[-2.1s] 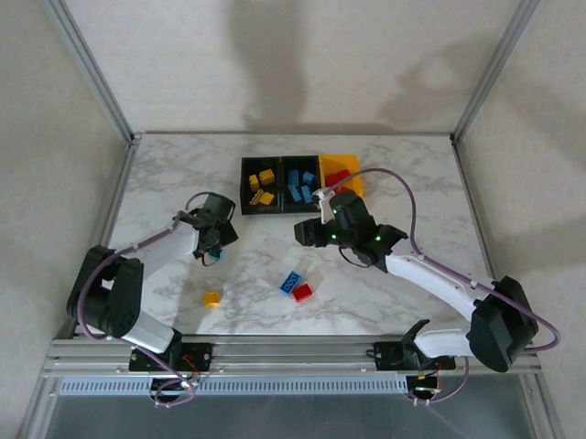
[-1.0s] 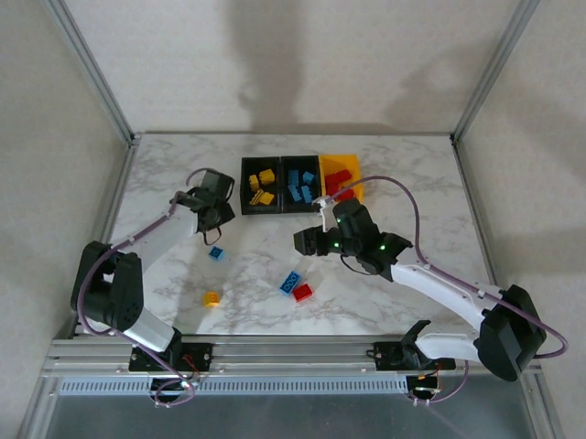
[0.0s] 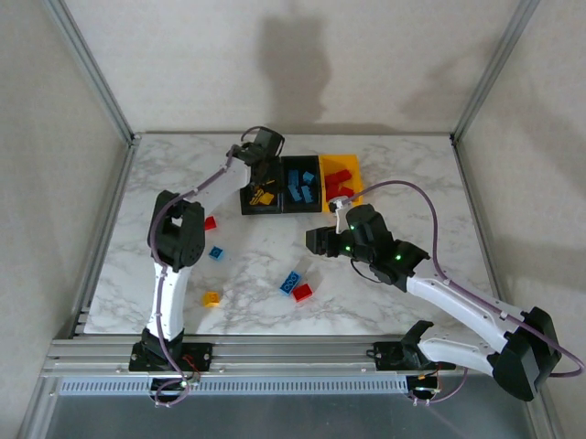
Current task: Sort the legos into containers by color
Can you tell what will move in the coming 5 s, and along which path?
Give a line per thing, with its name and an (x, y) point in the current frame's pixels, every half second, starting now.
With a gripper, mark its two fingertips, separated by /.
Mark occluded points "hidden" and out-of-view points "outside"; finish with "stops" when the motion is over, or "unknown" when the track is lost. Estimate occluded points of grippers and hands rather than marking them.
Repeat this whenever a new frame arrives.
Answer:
robot's left gripper: (260, 176)/(271, 173) (259, 178)/(276, 173) (252, 180)/(271, 173) (233, 215)/(254, 208) (219, 251)/(240, 240) (216, 253)/(238, 242) (215, 255)/(236, 243) (215, 255)/(236, 243) (218, 251)/(238, 239) (234, 229)/(254, 217) (241, 223)/(261, 212)
robot's right gripper: (307, 235)/(321, 232) (308, 236)/(322, 233) (307, 240)/(325, 237) (299, 250)/(319, 245) (286, 283)/(305, 268) (277, 287)/(295, 269) (278, 291)/(293, 275) (272, 278)/(277, 273) (276, 231)/(283, 227) (296, 174)/(303, 173) (296, 161)/(302, 160)

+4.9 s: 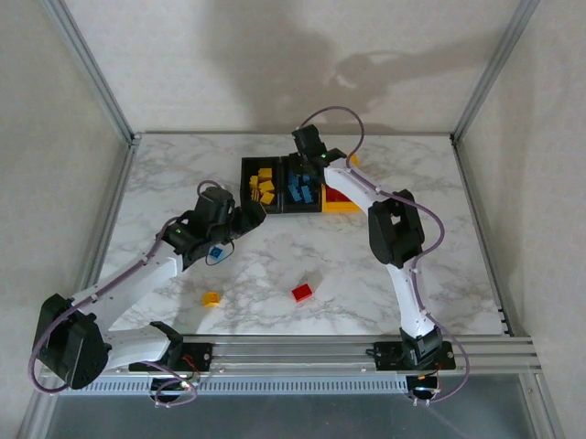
red lego brick: (302, 293) (302, 293) (302, 293) (302, 293) (302, 293) hidden hidden hidden hidden (342, 173) hidden
robot's left gripper: (241, 223)/(260, 211) (241, 224)/(260, 212) (237, 228)/(257, 216) (230, 243)/(250, 232) (226, 253)/(246, 242) (225, 256)/(245, 245) (242, 249)/(262, 238) (267, 230)/(286, 220) (264, 230)/(284, 221) (256, 231)/(276, 220) (212, 222)/(234, 209)
robot's right gripper: (298, 163)/(304, 163) (292, 159)/(303, 158) (297, 169)/(318, 167) (290, 261)/(314, 252) (288, 289)/(313, 280) (296, 296)/(309, 290) (310, 230)/(324, 229) (333, 182)/(346, 184) (334, 165)/(348, 168) (332, 166)/(350, 169) (319, 160)/(339, 162)

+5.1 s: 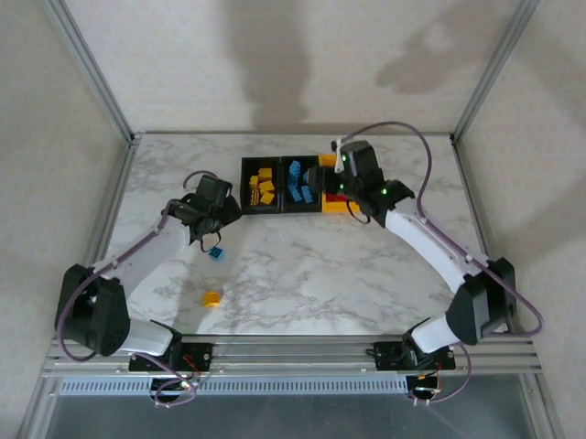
red lego brick: hidden (207, 223) hidden hidden hidden hidden hidden hidden hidden (343, 187) (343, 187)
robot's left gripper: (207, 221)/(230, 209) (196, 226)/(221, 216) (199, 227)/(214, 221) (214, 215)/(226, 212) (288, 189)/(300, 187) (327, 186)/(339, 185) (337, 187)/(349, 185) (334, 181)/(353, 177) (324, 178)/(346, 176) (250, 219)/(271, 213) (217, 248)/(240, 232)
robot's right gripper: (313, 175)/(333, 174) (306, 224)/(323, 219) (304, 225)/(320, 220) (311, 228)/(328, 225) (359, 228)/(378, 234) (370, 233)/(388, 240) (371, 234)/(390, 242) (372, 234)/(390, 242) (362, 232)/(379, 238) (311, 244)/(329, 239) (279, 248)/(296, 239)

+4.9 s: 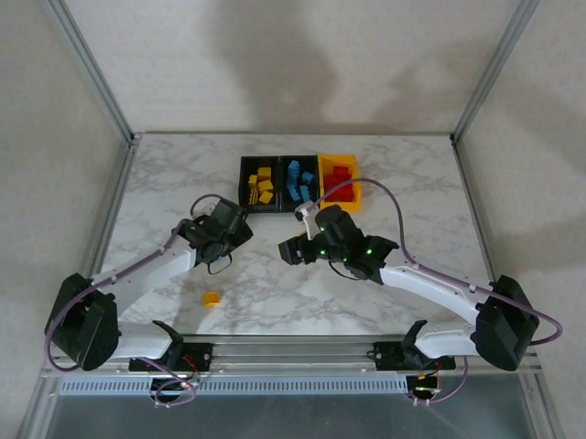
small blue lego brick: hidden (216, 253) hidden hidden hidden hidden (301, 191) stops
robot's left gripper: (219, 246)/(241, 230) (208, 254)/(229, 234) (210, 260)/(223, 249) (219, 249)/(227, 242) (270, 205)/(279, 200) (298, 185)/(308, 181) (298, 185)/(312, 180) (297, 186)/(314, 181) (248, 230)/(269, 226) (208, 279)/(234, 269) (198, 303)/(224, 293)
robot's right gripper: (281, 247)/(298, 238) (279, 246)/(297, 237) (280, 244)/(298, 236) (284, 241)/(302, 233) (324, 229)/(343, 229) (332, 231)/(351, 233) (336, 228)/(355, 230) (332, 232)/(350, 232) (305, 247)/(321, 241) (280, 287)/(294, 274) (279, 284)/(292, 271)

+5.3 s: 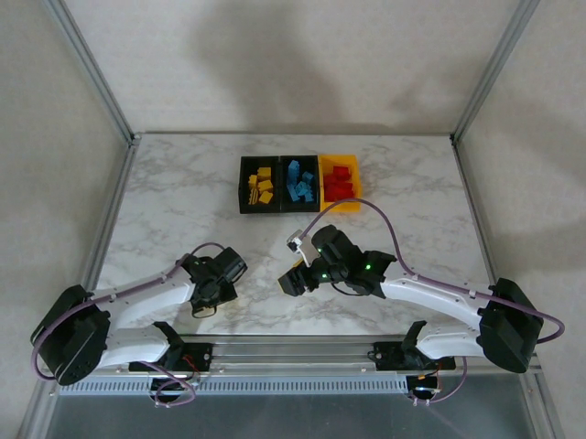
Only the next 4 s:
yellow lego brick: (211, 299) hidden hidden hidden hidden hidden (265, 177) stops
robot's left gripper: (204, 301)/(225, 293) (212, 298)/(225, 293) (237, 238)/(248, 233) (253, 185)/(263, 181) (258, 178)/(270, 172) (259, 176)/(276, 169) (234, 181)/(265, 169) (162, 205)/(194, 188) (152, 226)/(182, 211)
robot's right gripper: (280, 281)/(293, 269) (280, 277)/(294, 265) (285, 259)/(302, 249) (299, 237)/(319, 232) (304, 234)/(324, 229) (310, 229)/(332, 226) (341, 202)/(373, 206) (413, 201)/(445, 216) (409, 220)/(440, 232)

